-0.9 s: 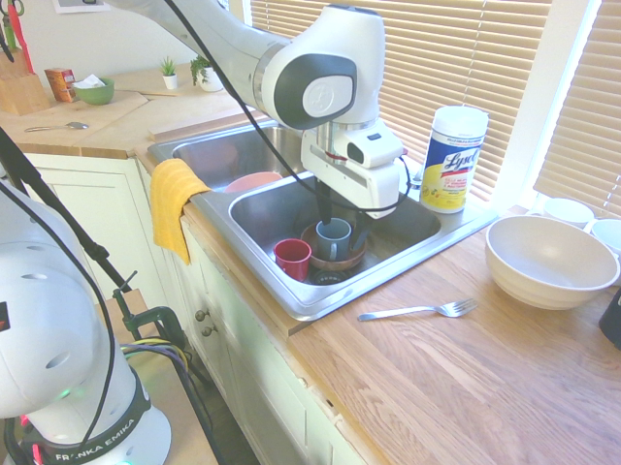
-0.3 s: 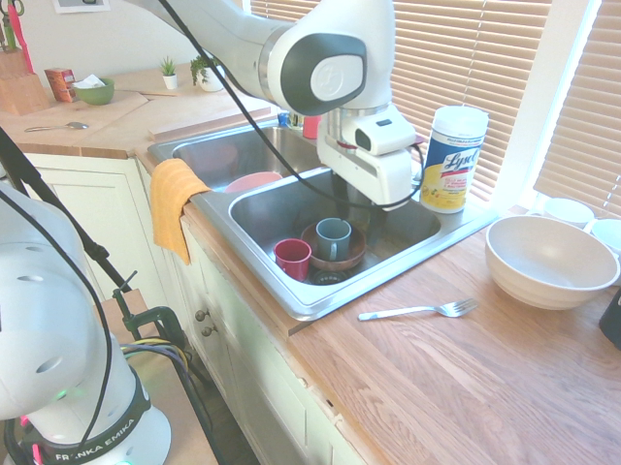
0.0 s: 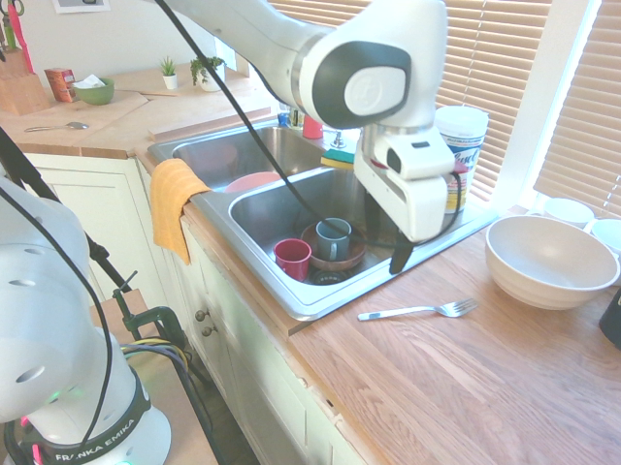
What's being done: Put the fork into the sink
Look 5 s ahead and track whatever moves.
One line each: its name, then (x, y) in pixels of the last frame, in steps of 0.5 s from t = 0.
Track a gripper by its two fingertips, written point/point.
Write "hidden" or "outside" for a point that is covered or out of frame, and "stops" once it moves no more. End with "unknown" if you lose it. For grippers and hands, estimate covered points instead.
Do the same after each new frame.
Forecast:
silver fork: (419, 310) (419, 310) (419, 310) (418, 309) (406, 282) (387, 243) (368, 203) (351, 235) (348, 264) (348, 276) hidden
gripper: (399, 272)/(378, 242) (429, 308)/(409, 274) (430, 314)/(413, 279) (427, 310)/(415, 286) (424, 306)/(417, 291) (430, 265)/(430, 265) (378, 202)/(378, 202) (359, 233)/(359, 233) (355, 261)/(355, 261) (355, 270)/(355, 270) (354, 267)/(349, 263)

